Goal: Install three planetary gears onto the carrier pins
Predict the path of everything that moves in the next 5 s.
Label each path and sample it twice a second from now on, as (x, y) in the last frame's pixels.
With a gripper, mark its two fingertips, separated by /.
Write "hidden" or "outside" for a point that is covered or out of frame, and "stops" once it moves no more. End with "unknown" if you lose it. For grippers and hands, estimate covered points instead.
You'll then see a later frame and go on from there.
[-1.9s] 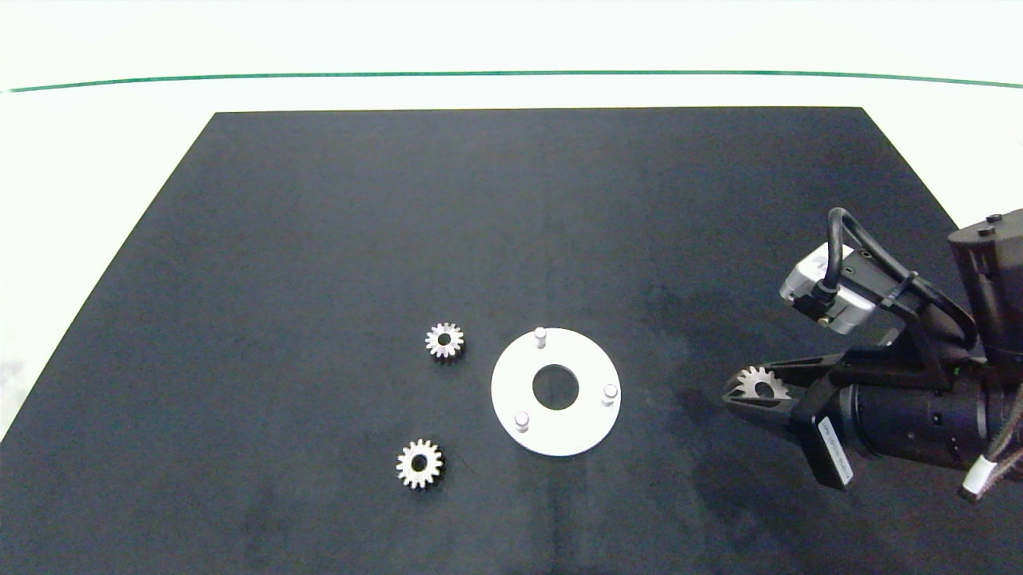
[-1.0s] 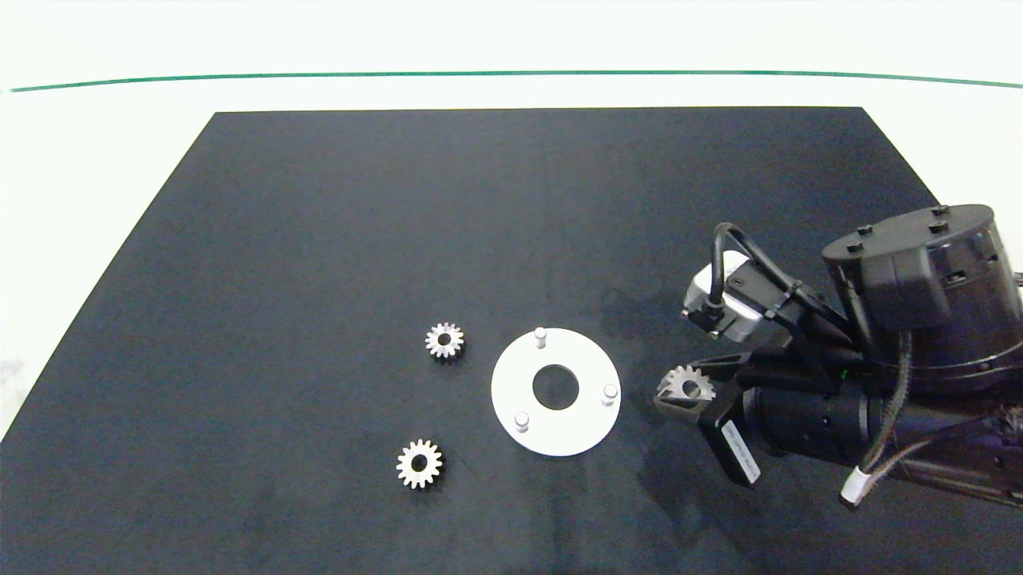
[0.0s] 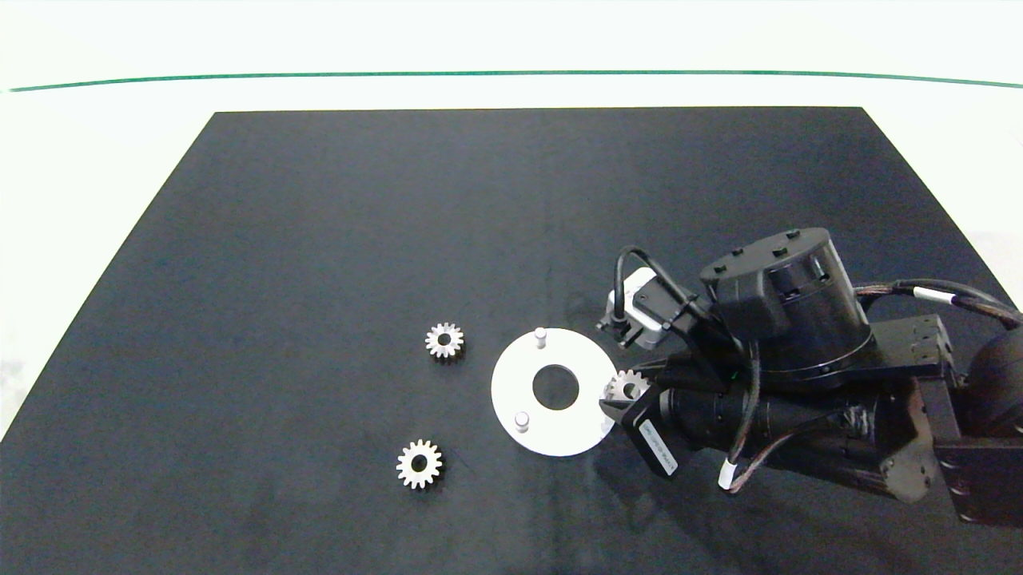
small white gear: (627, 391) (618, 387) (611, 385) (611, 384) (609, 383) (606, 386) stops
robot's left gripper: outside outside outside outside outside outside outside outside outside (132, 495)/outside (281, 449)/(348, 547)
robot's right gripper: (621, 386)/(626, 380) (610, 382)/(616, 376) (603, 381)/(609, 375) (604, 377)/(609, 372) (604, 379)/(609, 374) (569, 407)/(635, 347) (571, 406)/(636, 346) (682, 398)/(762, 327) outside outside outside

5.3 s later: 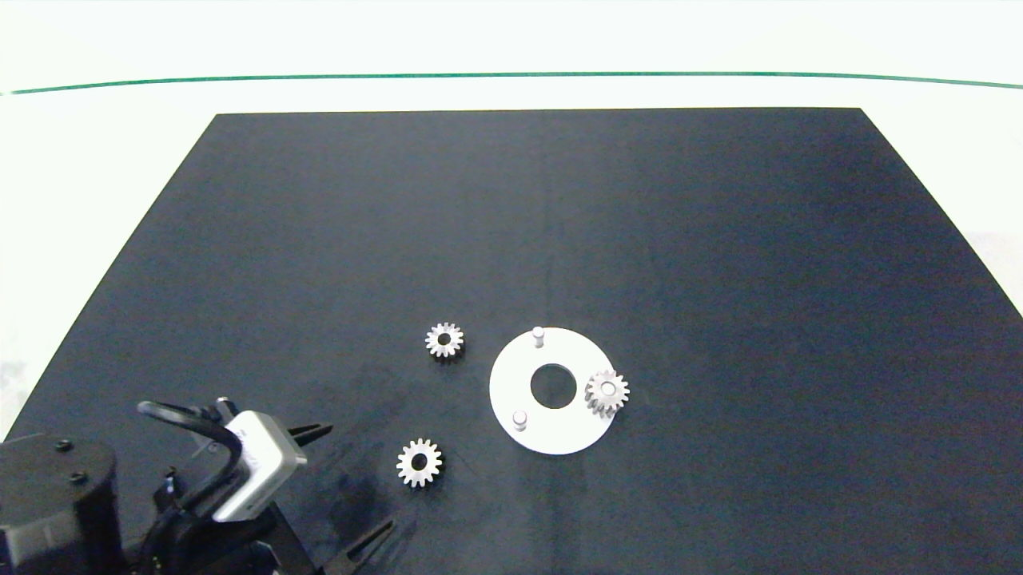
small white gear: (419, 463) (419, 463) (419, 463) (419, 463) (419, 463) (419, 464) (422, 468) (420, 469) (417, 471) (428, 459) (458, 443)
robot's left gripper: (330, 436)/(394, 526) (386, 442)/(446, 530) (401, 439)/(455, 515) (409, 435)/(455, 498) (415, 443)/(451, 491) (418, 452)/(445, 489) (421, 463)/(438, 487) (425, 471)/(433, 483) (423, 473)/(428, 481) (433, 463)/(439, 470) (470, 439)/(476, 447)

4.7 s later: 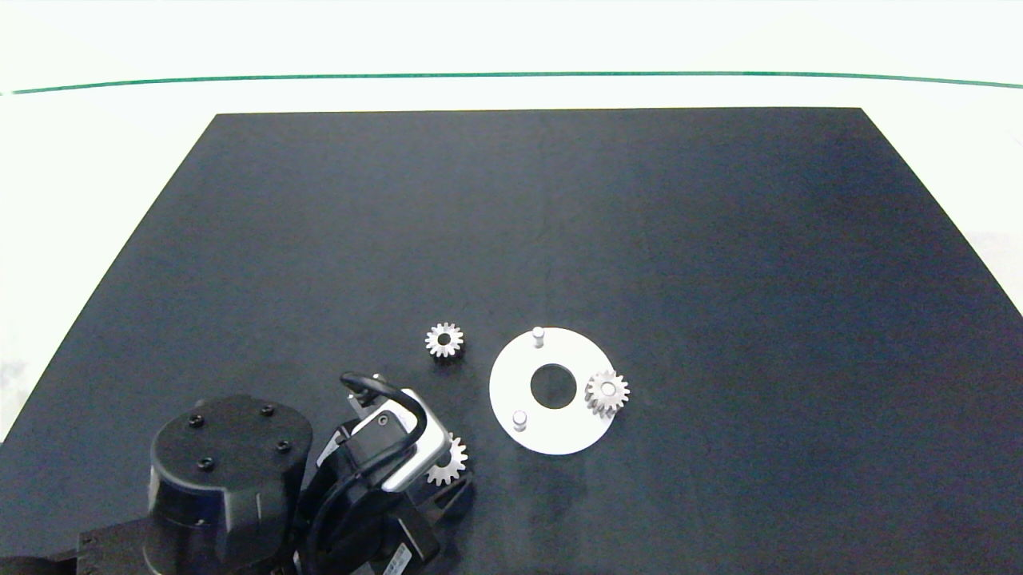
small white gear: (443, 458) (472, 431) (502, 428) (517, 427) (525, 425) (526, 426) (529, 423) (526, 420) (524, 417) stops
robot's left gripper: (450, 460)/(455, 468) (475, 431)/(481, 439) (500, 428)/(506, 436) (515, 428)/(521, 435) (524, 421)/(530, 429) (525, 422)/(531, 430) (528, 418)/(533, 425) (534, 417)/(540, 424) (532, 418)/(538, 425) (519, 407)/(525, 414) (516, 406)/(522, 413)

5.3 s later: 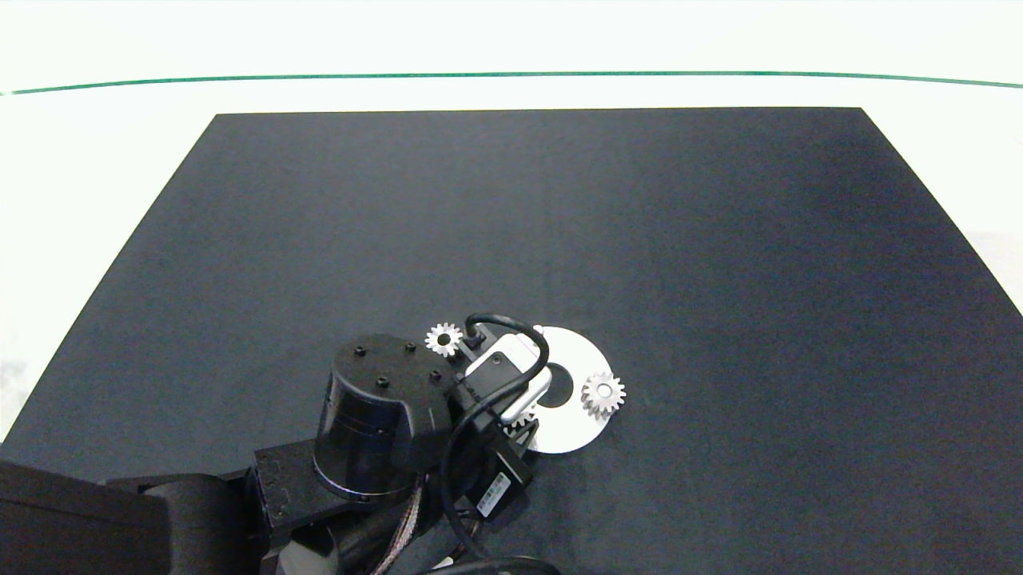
robot's left gripper: (516, 409)/(521, 416) (519, 408)/(525, 414) (506, 393)/(541, 436) (490, 378)/(556, 458) (484, 370)/(552, 451) (461, 322)/(532, 396) (433, 299)/(498, 362) (432, 306)/(493, 367) (424, 312)/(478, 365) (417, 321)/(461, 365) (424, 328)/(459, 362)

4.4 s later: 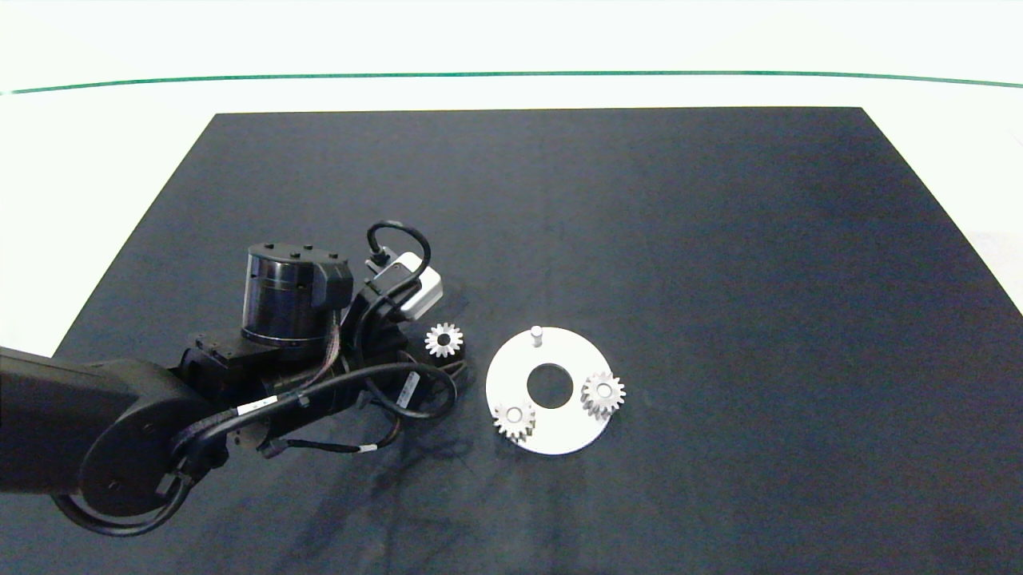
small white gear: (444, 340) (444, 340) (444, 339) (445, 338) (446, 336) (447, 331) (455, 321) (481, 326) (510, 333) (524, 329) (529, 327)
robot's left gripper: (416, 321)/(462, 366) (421, 325)/(458, 362) (430, 333)/(457, 361) (439, 337)/(457, 355) (444, 340)/(453, 350) (447, 340)/(451, 345) (455, 324)/(460, 329) (489, 335)/(494, 341) (513, 343)/(518, 350) (525, 336)/(531, 342) (532, 335)/(537, 341)

